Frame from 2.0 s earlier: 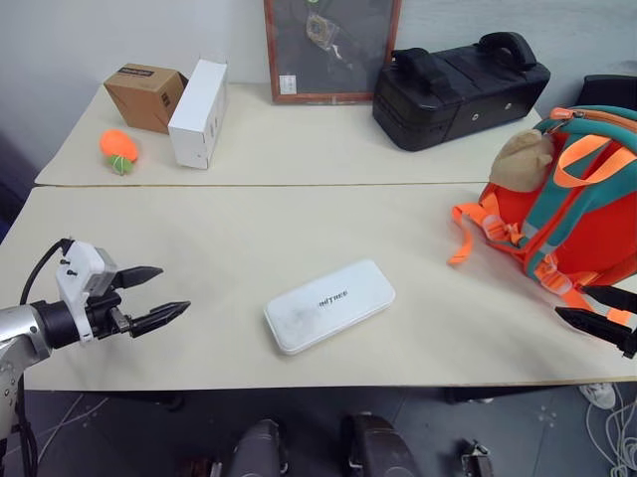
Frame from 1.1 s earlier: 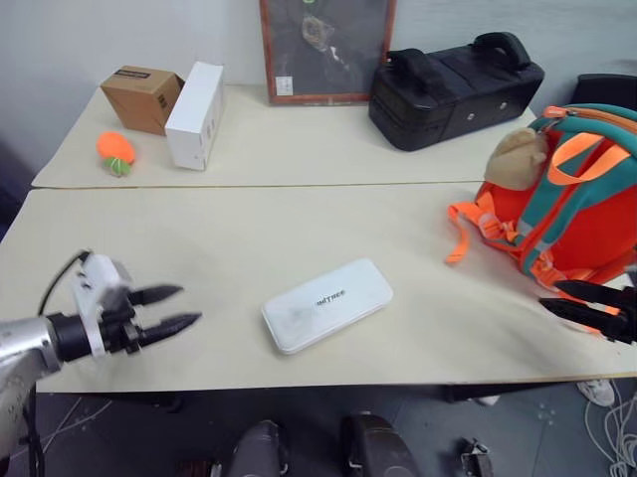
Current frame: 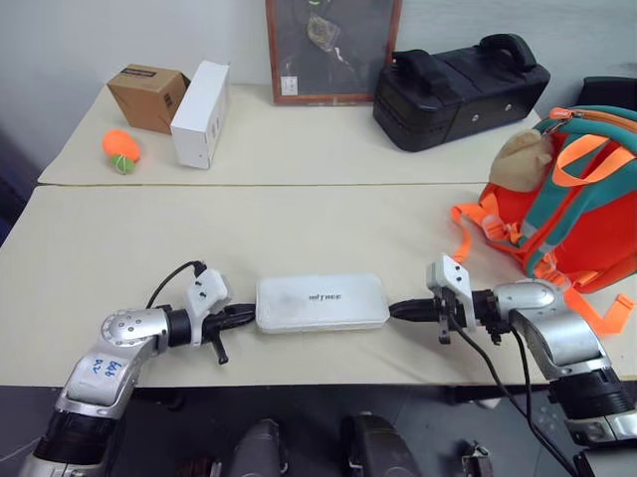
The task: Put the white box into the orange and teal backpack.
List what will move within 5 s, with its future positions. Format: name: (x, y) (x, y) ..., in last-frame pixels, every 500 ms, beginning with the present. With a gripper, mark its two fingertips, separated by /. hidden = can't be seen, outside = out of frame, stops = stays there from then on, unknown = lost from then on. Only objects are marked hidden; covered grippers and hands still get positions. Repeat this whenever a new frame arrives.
flat white box: (321, 303) (316, 298) (321, 298) (332, 297) (340, 296) (326, 297) (332, 292) (335, 284) (333, 264) (324, 207) (314, 196)
orange and teal backpack: (582, 197) (582, 197) (582, 197) (591, 204) (595, 209) (579, 196) (595, 207) (594, 206) (590, 202) (585, 199) (581, 194)
beige plush zipper charm: (522, 161) (517, 160) (524, 163) (532, 166) (535, 170) (517, 160) (535, 168) (535, 167) (531, 165) (524, 162) (520, 155)
left gripper: (259, 316)/(258, 307) (236, 323)/(233, 314) (237, 295)/(231, 297) (297, 273)/(282, 281) (307, 275)/(292, 281) (281, 283)/(273, 287) (308, 288)/(295, 293) (322, 283)/(312, 289) (316, 265)/(307, 272) (307, 216)/(300, 227) (300, 208)/(294, 219)
right gripper: (388, 311)/(391, 307) (394, 305)/(397, 302) (391, 299)/(395, 296) (395, 302)/(398, 299) (401, 304)/(404, 300) (390, 307)/(394, 303) (393, 303)/(396, 300) (397, 303)/(400, 299) (433, 290)/(444, 284) (536, 251)/(575, 237) (499, 205)/(541, 200)

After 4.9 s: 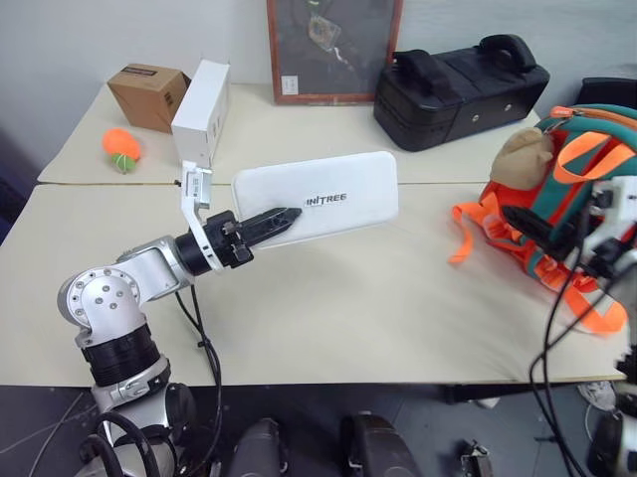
flat white box: (317, 199) (302, 183) (287, 128) (286, 117) (288, 139) (313, 162) (348, 192) (347, 199) (311, 199) (344, 202) (377, 206)
orange and teal backpack: (582, 196) (577, 189) (474, 197) (449, 212) (454, 222) (458, 225) (469, 226) (473, 226) (470, 226) stops
beige plush zipper charm: (522, 160) (515, 137) (393, 184) (379, 213) (384, 221) (398, 231) (396, 226) (389, 217) (382, 220) (374, 222) (367, 225)
left gripper: (303, 211)/(296, 222) (292, 195)/(286, 207) (278, 145)/(273, 159) (272, 137)/(267, 152) (270, 159)/(266, 166) (290, 182)/(286, 183) (326, 208)/(321, 203) (326, 212)/(322, 205) (286, 211)/(283, 204) (320, 213)/(317, 205) (355, 215)/(351, 206)
right gripper: (501, 210)/(545, 204) (495, 186)/(526, 183) (446, 226)/(466, 212) (434, 264)/(449, 245) (435, 282)/(450, 262) (440, 285)/(453, 264) (436, 283)/(451, 263) (432, 284)/(447, 263) (429, 287)/(445, 266) (426, 292)/(442, 270) (424, 296)/(439, 274)

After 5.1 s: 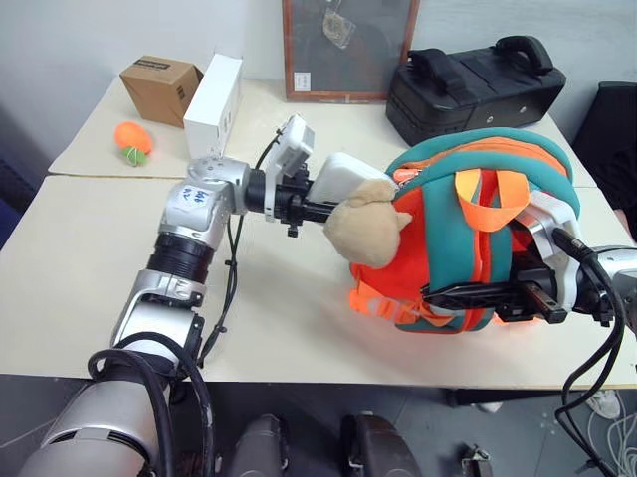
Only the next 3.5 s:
orange and teal backpack: (466, 228) (453, 225) (447, 225) (445, 222) (444, 223) (438, 224) (437, 223) (433, 220)
beige plush zipper charm: (365, 226) (338, 220) (348, 215) (371, 224) (372, 222) (301, 173) (310, 257) (306, 249)
left gripper: (362, 216)/(358, 206) (382, 223)/(380, 208) (367, 238)/(361, 195) (369, 236)/(356, 184) (372, 234)/(365, 209) (292, 177)/(286, 157) (304, 259)/(296, 241) (304, 252)/(294, 234)
right gripper: (423, 297)/(439, 275) (412, 291)/(429, 271) (405, 288)/(423, 269) (400, 281)/(418, 263) (398, 283)/(416, 265) (415, 278)/(432, 262) (430, 277)/(446, 261) (414, 287)/(442, 268)

